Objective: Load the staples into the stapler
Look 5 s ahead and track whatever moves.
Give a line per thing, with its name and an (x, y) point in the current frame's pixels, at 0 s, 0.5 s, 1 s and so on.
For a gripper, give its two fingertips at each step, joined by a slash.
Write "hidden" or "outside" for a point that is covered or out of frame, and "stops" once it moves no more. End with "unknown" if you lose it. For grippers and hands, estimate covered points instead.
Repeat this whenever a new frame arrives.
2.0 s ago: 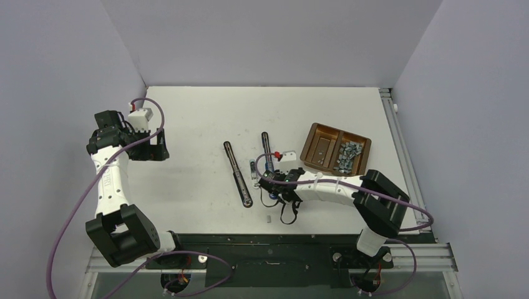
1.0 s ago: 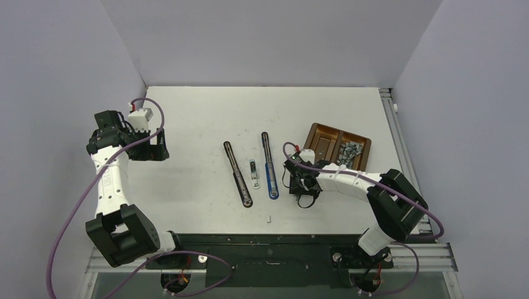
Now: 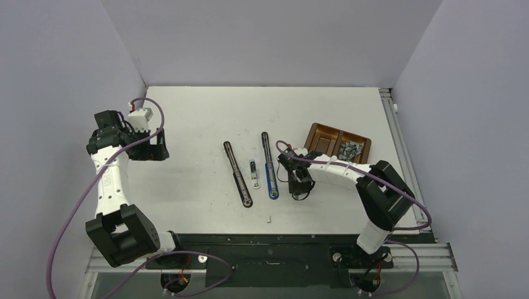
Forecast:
robot's right gripper: (294, 193)/(296, 193) (291, 189)/(292, 189) (255, 175)/(256, 174) (241, 178)/(243, 178) (241, 176)/(243, 176) (238, 178)/(240, 177) (238, 178)/(240, 178) (240, 182)/(241, 182) stops

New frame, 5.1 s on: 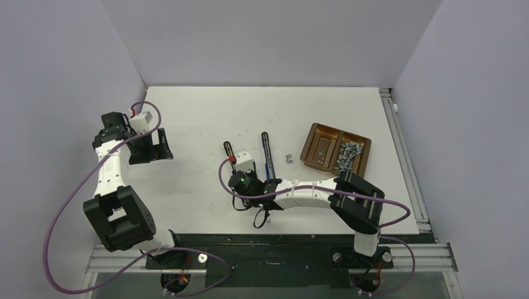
robot's left gripper: (152, 161)/(173, 157) (152, 161)/(173, 157) (152, 160)/(173, 156) (151, 158)/(172, 154) (149, 153)/(170, 150) (159, 150)/(178, 150) (180, 147)/(195, 155) (199, 149)/(206, 166) (214, 155)/(212, 172) (212, 159)/(210, 164) (217, 146)/(215, 152)
robot's right gripper: (240, 184)/(241, 183) (241, 185)/(243, 185) (241, 186)/(242, 185) (239, 188)/(243, 186) (234, 190)/(248, 184) (242, 194)/(249, 190) (242, 195)/(246, 193) (245, 197)/(247, 196) (246, 201)/(248, 199) (245, 200)/(247, 198) (244, 197)/(246, 195)

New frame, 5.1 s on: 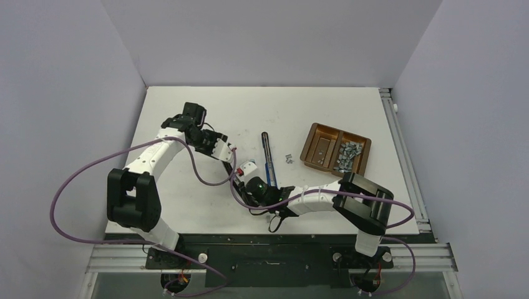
robot's left gripper: (221, 145)/(219, 151) (246, 161)/(243, 167) (245, 164)/(243, 170) (238, 173)/(235, 186) (210, 165)/(214, 177) (208, 162)/(214, 171) (207, 159)/(214, 167) (206, 158)/(214, 166) (207, 152)/(215, 160) (226, 141)/(234, 149) (232, 138)/(240, 145)
robot's right gripper: (243, 196)/(246, 194) (240, 188)/(243, 186) (240, 187)/(243, 186) (239, 187)/(242, 186) (239, 192)/(246, 188) (241, 192)/(249, 187) (237, 188)/(242, 185) (228, 185)/(233, 182) (241, 184)/(250, 181) (253, 184)/(260, 182) (250, 184)/(258, 182)

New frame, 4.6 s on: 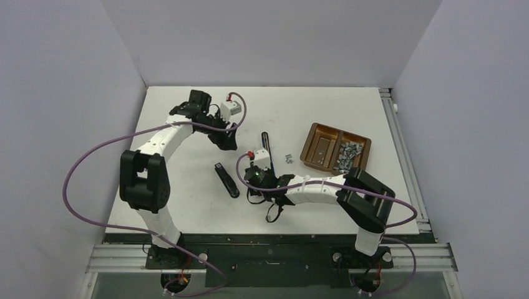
robot's left gripper: (230, 140)/(237, 148) (232, 134)/(241, 141) (236, 136)/(245, 144) (231, 145)/(241, 153) (237, 150)/(246, 159) (243, 153)/(249, 164) (244, 157)/(249, 169) (237, 150)/(244, 161) (224, 146)/(233, 156) stops

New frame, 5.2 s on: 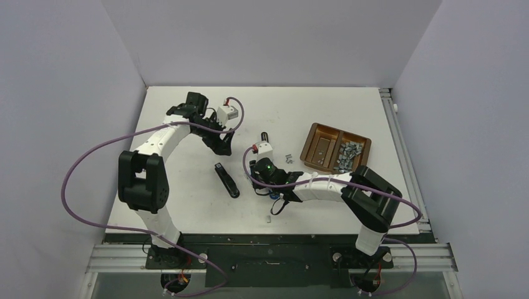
robot's left gripper: (222, 144)/(231, 154) (221, 141)/(231, 151) (223, 132)/(233, 144) (232, 128)/(241, 141) (237, 128)/(245, 142) (249, 133)/(248, 151) (258, 138)/(252, 154) (259, 142)/(256, 147) (259, 136)/(256, 141) (272, 133)/(269, 138) (271, 167)/(270, 168)
robot's right gripper: (251, 177)/(254, 176) (251, 177)/(259, 175) (263, 175)/(274, 172) (269, 186)/(279, 183) (271, 188)/(274, 187) (276, 192)/(278, 191) (277, 194)/(280, 193) (277, 193)/(280, 192) (276, 192)/(279, 191) (275, 187)/(277, 186) (272, 177)/(274, 176)

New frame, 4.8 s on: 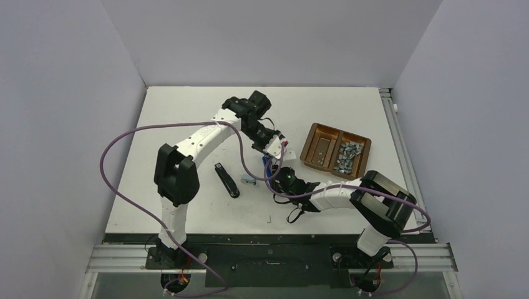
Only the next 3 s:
robot's left gripper: (280, 152)/(277, 156) (268, 171)/(267, 172) (248, 140)/(248, 141) (236, 130)/(240, 140) (195, 145)/(210, 150) (183, 156)/(202, 158) (186, 151)/(206, 155)
robot's right gripper: (272, 179)/(275, 179) (272, 176)/(274, 176) (269, 184)/(276, 182) (271, 180)/(279, 177) (330, 149)/(344, 154) (360, 152)/(378, 162) (356, 156)/(375, 165)

